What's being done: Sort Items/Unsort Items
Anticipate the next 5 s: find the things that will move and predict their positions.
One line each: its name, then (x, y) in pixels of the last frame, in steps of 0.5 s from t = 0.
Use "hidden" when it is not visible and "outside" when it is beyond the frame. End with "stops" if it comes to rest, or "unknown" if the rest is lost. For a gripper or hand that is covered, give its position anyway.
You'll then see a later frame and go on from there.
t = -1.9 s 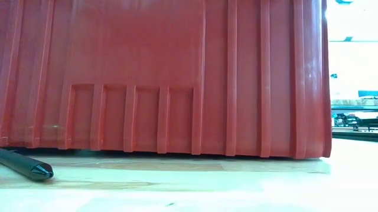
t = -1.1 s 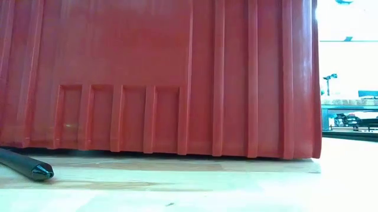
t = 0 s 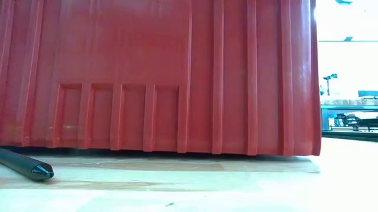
red ribbed plastic bin: (159, 75) (159, 77) (159, 75) (161, 77) (161, 77) (161, 77) (159, 76) (156, 75) (154, 74) (153, 73) (152, 72)

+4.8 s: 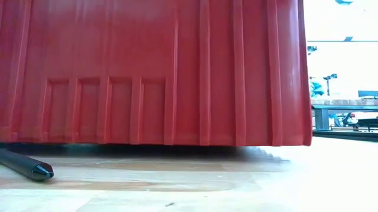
red ribbed plastic bin: (153, 72) (151, 72) (154, 75) (159, 77) (163, 77) (167, 77) (166, 77) (161, 77) (159, 77) (161, 77) (166, 77)

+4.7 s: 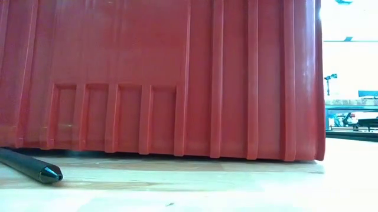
red ribbed plastic bin: (162, 77) (169, 78) (170, 78) (169, 78) (171, 78) (174, 77) (177, 77) (178, 77) (179, 78) (175, 77) (173, 77)
black pen: (29, 166) (29, 166) (31, 166) (35, 167) (39, 167) (43, 169) (48, 170) (57, 172) (63, 176) (68, 180) (77, 184)

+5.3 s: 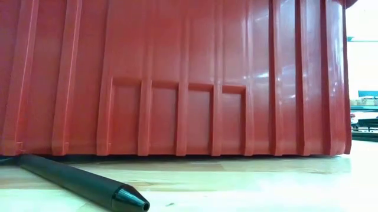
red ribbed plastic bin: (175, 77) (172, 77) (174, 79) (176, 80) (177, 80) (185, 85) (189, 90) stops
black pen: (84, 185) (80, 186) (70, 188) (67, 188) (66, 189) (67, 195) (72, 201) (74, 202) stops

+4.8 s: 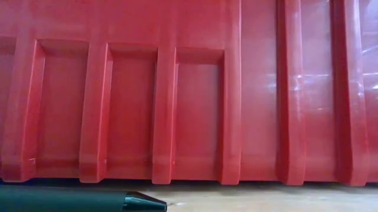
red ribbed plastic bin: (191, 91) (189, 90) (188, 88) (187, 85) (180, 82) (173, 80) (172, 79) (173, 79) (175, 79) (181, 79) (181, 79)

